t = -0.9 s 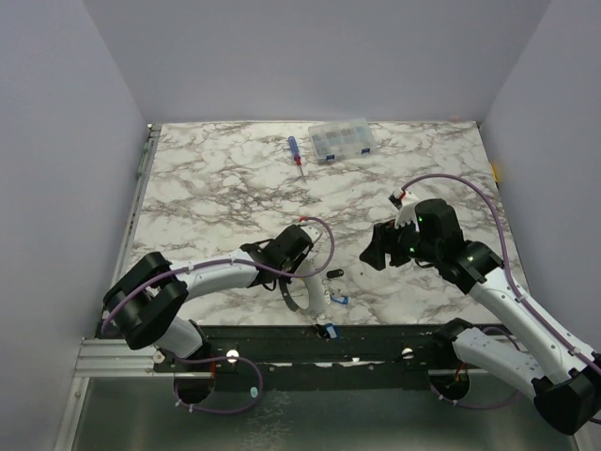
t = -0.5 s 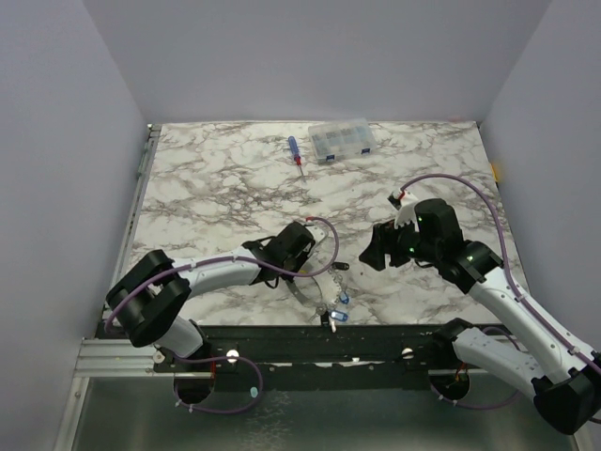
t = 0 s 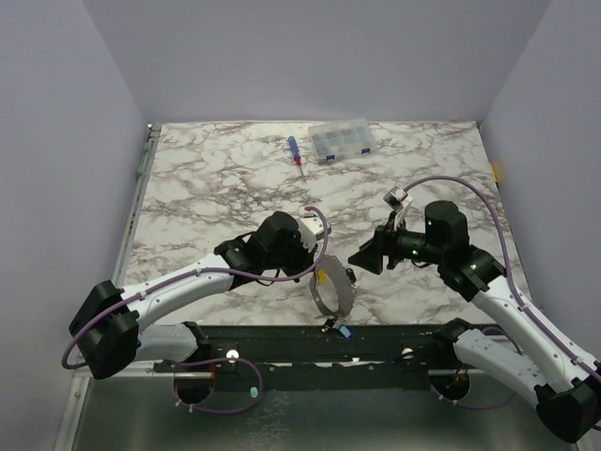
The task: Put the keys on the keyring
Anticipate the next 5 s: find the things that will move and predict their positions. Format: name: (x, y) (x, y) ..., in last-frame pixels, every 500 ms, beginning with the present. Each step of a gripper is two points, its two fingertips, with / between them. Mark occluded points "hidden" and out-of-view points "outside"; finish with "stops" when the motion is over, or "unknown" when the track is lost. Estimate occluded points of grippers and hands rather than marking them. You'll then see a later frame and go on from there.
large grey metal keyring: (332, 287) (337, 289) (325, 281) (323, 279) (323, 283) (319, 285) (316, 287) (325, 283) (333, 266) (342, 235) (289, 199)
key with black tag: (350, 275) (338, 319) (331, 310) (330, 308) (323, 309) (317, 308) (313, 311) (317, 305) (326, 293) (351, 232) (305, 203)
key with blue tag: hidden (336, 294) (318, 294) (313, 292) (308, 286) (311, 288) (306, 305) (303, 291) (316, 281) hidden (302, 212)
key with blue tag: (342, 330) (347, 328) (342, 309) (339, 303) (326, 305) (314, 307) (309, 308) (325, 296) (327, 288) (337, 269) (287, 229)
robot's left gripper: (315, 267)/(315, 267) (320, 267)/(320, 267) (321, 261)/(321, 261) (318, 259)/(318, 259) (325, 257)/(325, 257) (325, 258)/(325, 258) (326, 255)/(326, 255) (326, 254)/(326, 254) (305, 224)/(323, 259) (253, 218)/(285, 237) (233, 222)/(267, 238)
robot's right gripper: (349, 259)/(359, 249) (345, 268)/(350, 258) (338, 264)/(344, 251) (338, 259)/(345, 248) (326, 286)/(327, 271) (321, 274)/(322, 264) (320, 266)/(320, 265) (325, 261)/(326, 261) (337, 240)/(337, 240) (347, 193)/(348, 193) (293, 167)/(293, 167)

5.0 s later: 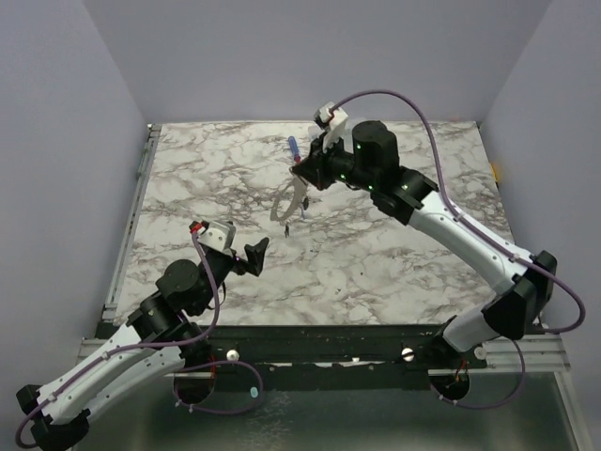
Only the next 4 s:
large grey metal keyring: (288, 199) (290, 244) (294, 249) (302, 256) stops
key with black tag: (305, 203) (293, 221) (295, 222) stops
key with blue tag: (302, 212) (280, 217) (283, 221) (287, 227) stops
key with blue tag: (286, 229) (255, 224) (258, 231) (265, 235) (266, 236) (266, 236) hidden hidden (266, 236)
robot's left gripper: (233, 222)/(268, 238) (231, 221)/(266, 235) (233, 222)/(267, 236) (235, 223)/(269, 237) (236, 223)/(270, 237) (238, 224)/(272, 239) (234, 227)/(268, 237) (247, 204)/(280, 209) (227, 194)/(263, 198)
robot's right gripper: (294, 168)/(294, 168) (310, 237)/(310, 237) (324, 250)/(325, 250) (336, 274)/(340, 271) (339, 263)/(359, 247) (384, 207)/(420, 202) (415, 209)/(448, 216) (408, 215)/(439, 221) (401, 221)/(432, 227)

